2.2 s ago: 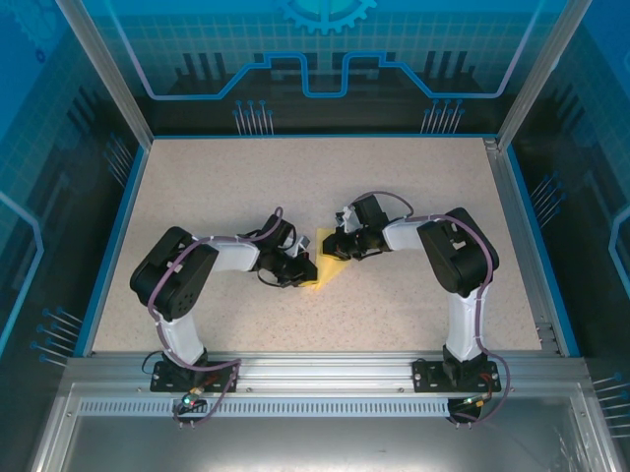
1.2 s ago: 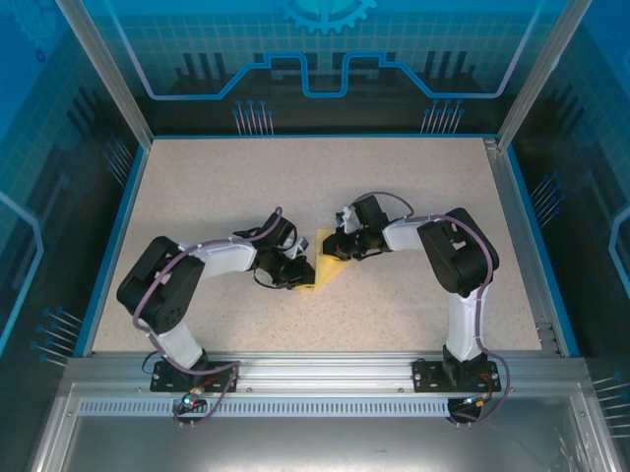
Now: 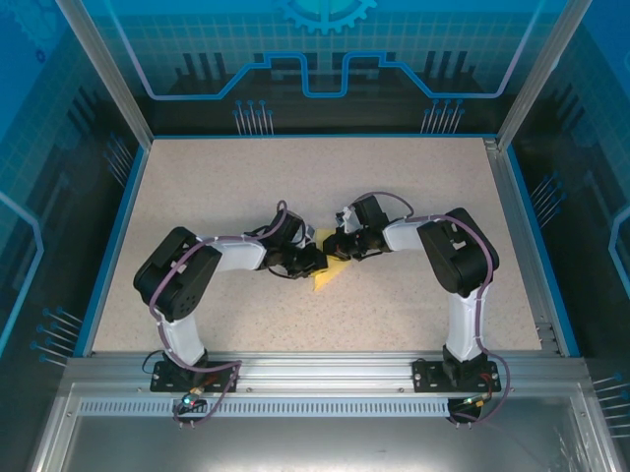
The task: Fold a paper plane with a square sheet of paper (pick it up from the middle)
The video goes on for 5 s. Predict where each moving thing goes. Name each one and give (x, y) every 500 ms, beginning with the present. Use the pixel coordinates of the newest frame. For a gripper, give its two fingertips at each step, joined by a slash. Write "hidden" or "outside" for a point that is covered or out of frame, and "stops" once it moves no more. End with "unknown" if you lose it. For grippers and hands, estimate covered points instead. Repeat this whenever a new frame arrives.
robot's left gripper: (324, 270)/(327, 268) (319, 279)/(322, 278) (314, 288)/(317, 287) (308, 298)/(312, 297) (317, 279)/(322, 277) (323, 275)/(325, 275) stops
robot's right gripper: (322, 254)/(324, 255) (322, 254)/(324, 255) (322, 255)/(324, 255) (322, 255)/(324, 255) (322, 255)/(324, 255) (323, 255)/(323, 255) (323, 254)/(324, 255) (322, 253)/(322, 253) (327, 255)/(327, 255) (344, 241)/(344, 241) (345, 228)/(346, 229)

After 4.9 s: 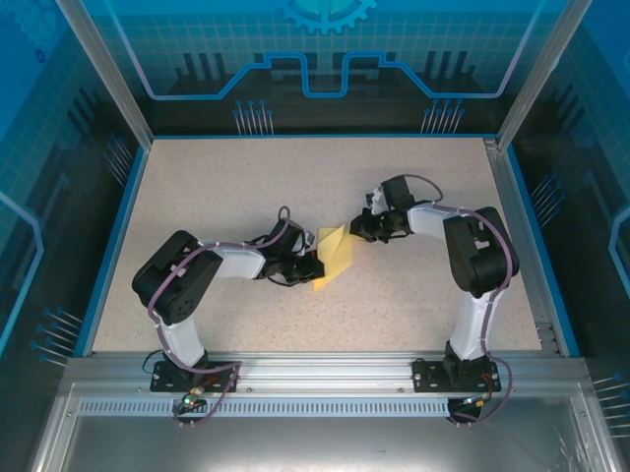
robot's left gripper: (323, 276)/(323, 276) (323, 276)/(323, 276) (323, 276)/(323, 276) (323, 276)/(323, 276) (323, 276)/(323, 276) (323, 276)/(323, 276) (323, 276)/(323, 276) (328, 257)/(331, 255) (330, 261)/(333, 259) (324, 269)/(327, 268) (317, 282)/(321, 281)
robot's right gripper: (349, 233)/(350, 234) (326, 248)/(326, 248) (332, 240)/(333, 241) (337, 231)/(338, 232) (347, 218)/(348, 219) (335, 222)/(336, 222) (334, 247)/(334, 247) stops

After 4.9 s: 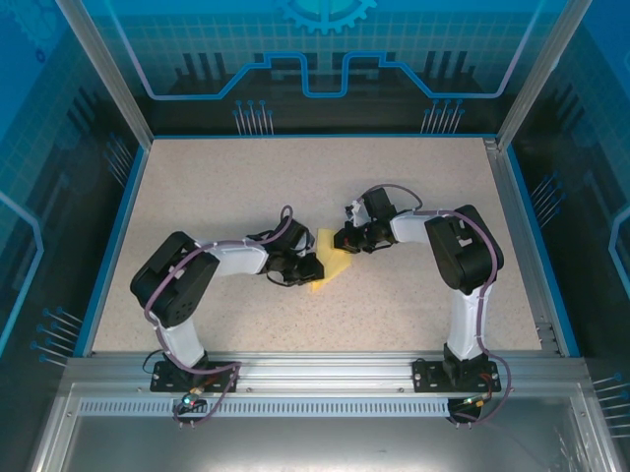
robot's right gripper: (334, 248)/(334, 248) (333, 248)/(333, 248) (333, 248)/(333, 248) (334, 248)/(334, 248) (327, 247)/(327, 247) (340, 239)/(340, 239) (349, 226)/(350, 227) (354, 230)/(356, 232) (330, 247)/(330, 247) (337, 241)/(337, 241) (350, 227)/(350, 228)

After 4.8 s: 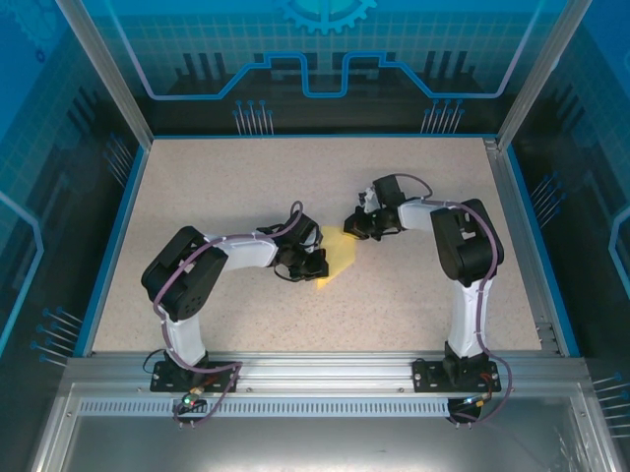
folded yellow paper: (336, 252) (336, 252) (336, 252) (336, 252) (336, 252) (335, 251) (334, 250) (336, 247) (351, 239) (367, 235) (345, 254)
robot's left gripper: (325, 277)/(326, 277) (324, 277)/(327, 277) (323, 267)/(331, 265) (319, 265)/(327, 263) (319, 266)/(326, 265) (320, 266)/(326, 265) (321, 266)/(326, 265) (316, 268)/(322, 266) (292, 249)/(300, 246) (261, 252)/(272, 247) (250, 259)/(263, 252)
robot's right gripper: (344, 232)/(344, 232) (353, 225)/(357, 226) (351, 250)/(359, 255) (347, 255)/(354, 260) (348, 256)/(355, 261) (337, 251)/(344, 256) (331, 245)/(339, 250) (332, 245)/(333, 246) (350, 225)/(350, 225) (362, 224)/(362, 224) (341, 245)/(342, 244)

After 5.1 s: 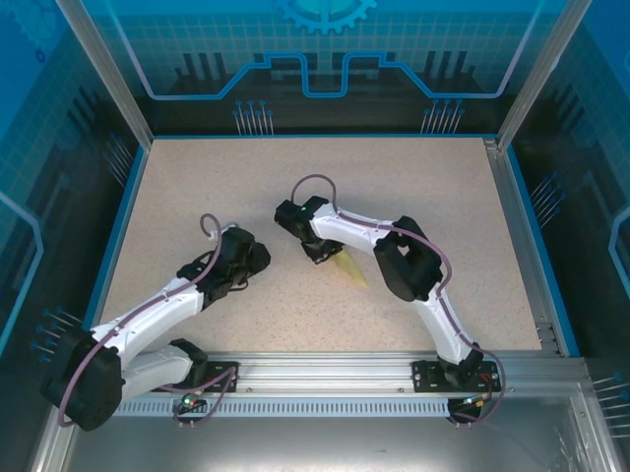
folded yellow paper: (340, 259) (334, 260) (328, 262) (326, 263) (326, 263) (326, 263) (326, 263) (325, 259) (323, 253) (320, 249) (320, 257)
robot's left gripper: (250, 260)/(262, 253) (250, 261)/(264, 253) (277, 262)/(290, 256) (290, 261)/(303, 255) (293, 262)/(307, 254) (294, 263)/(308, 255) (294, 264)/(308, 257) (294, 264)/(308, 256) (294, 252)/(308, 240) (305, 248)/(312, 240) (308, 250)/(309, 249)
robot's right gripper: (332, 252)/(335, 250) (303, 256)/(321, 252) (327, 255)/(330, 256) (332, 257)/(335, 259) (336, 240)/(345, 245) (335, 258)/(347, 261) (331, 262)/(341, 264) (333, 262)/(334, 262) (335, 253)/(335, 253) (333, 251)/(333, 251) (334, 256)/(335, 257)

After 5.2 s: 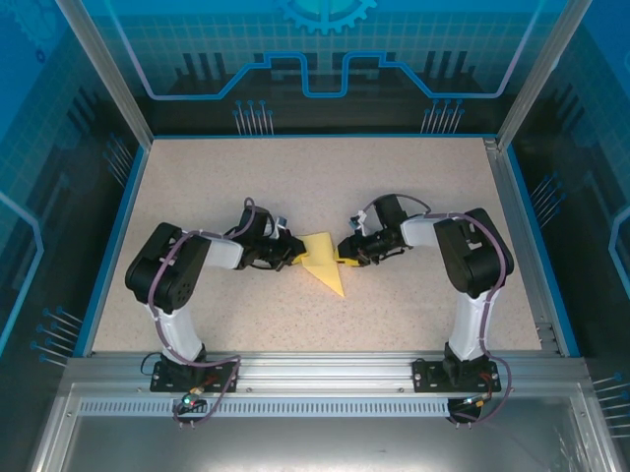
robot's left gripper: (307, 254)/(308, 253) (309, 256)/(309, 255) (308, 257)/(309, 256) (308, 257)/(309, 256) (308, 257)/(309, 256) (304, 254)/(310, 249) (293, 251)/(305, 240) (294, 256)/(302, 249) (299, 251)/(299, 251) stops
robot's right gripper: (335, 258)/(339, 261) (327, 257)/(336, 255) (318, 287)/(327, 276) (321, 287)/(327, 277) (323, 282)/(328, 276) (325, 279)/(325, 279) stops

